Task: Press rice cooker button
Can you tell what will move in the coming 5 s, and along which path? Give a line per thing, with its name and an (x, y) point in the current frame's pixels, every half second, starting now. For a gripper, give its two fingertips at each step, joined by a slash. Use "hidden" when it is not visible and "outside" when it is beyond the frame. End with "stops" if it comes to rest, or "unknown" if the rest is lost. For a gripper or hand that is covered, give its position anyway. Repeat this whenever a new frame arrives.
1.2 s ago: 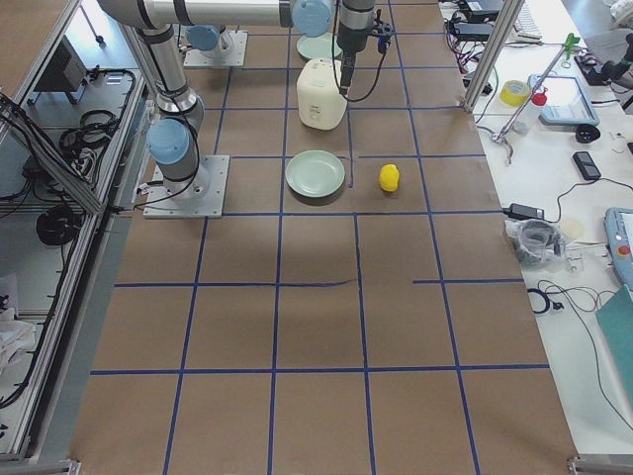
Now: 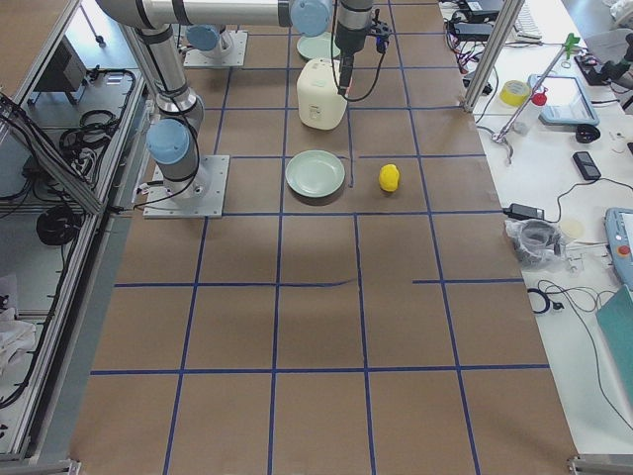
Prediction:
cream rice cooker lid: (323, 73) (323, 73) (323, 73) (323, 73) (323, 73) (323, 73) (323, 73) (324, 64) (325, 50) (325, 39) (325, 39)
black robot gripper: (341, 95)/(341, 93) (338, 86)/(338, 84) (336, 77)/(336, 75) (331, 75)/(331, 73) (325, 81)/(325, 79) (322, 84)/(322, 82) (322, 85)/(322, 83) (329, 80)/(329, 78) (338, 73)/(338, 71) (346, 70)/(346, 68) (350, 81)/(350, 79)

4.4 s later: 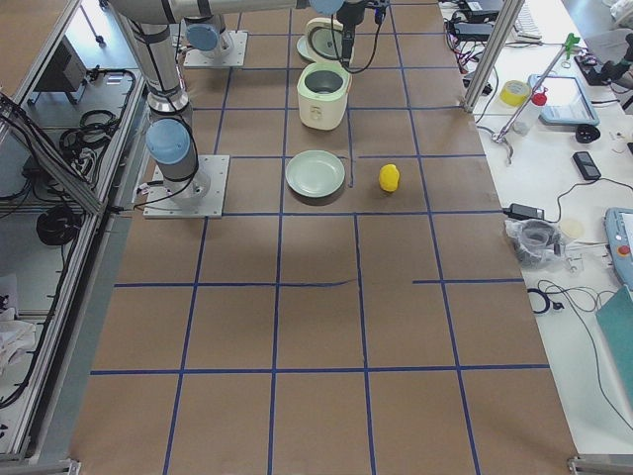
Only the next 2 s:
black robot gripper: (345, 67)/(345, 65) (349, 79)/(349, 77) (352, 89)/(352, 87) stops

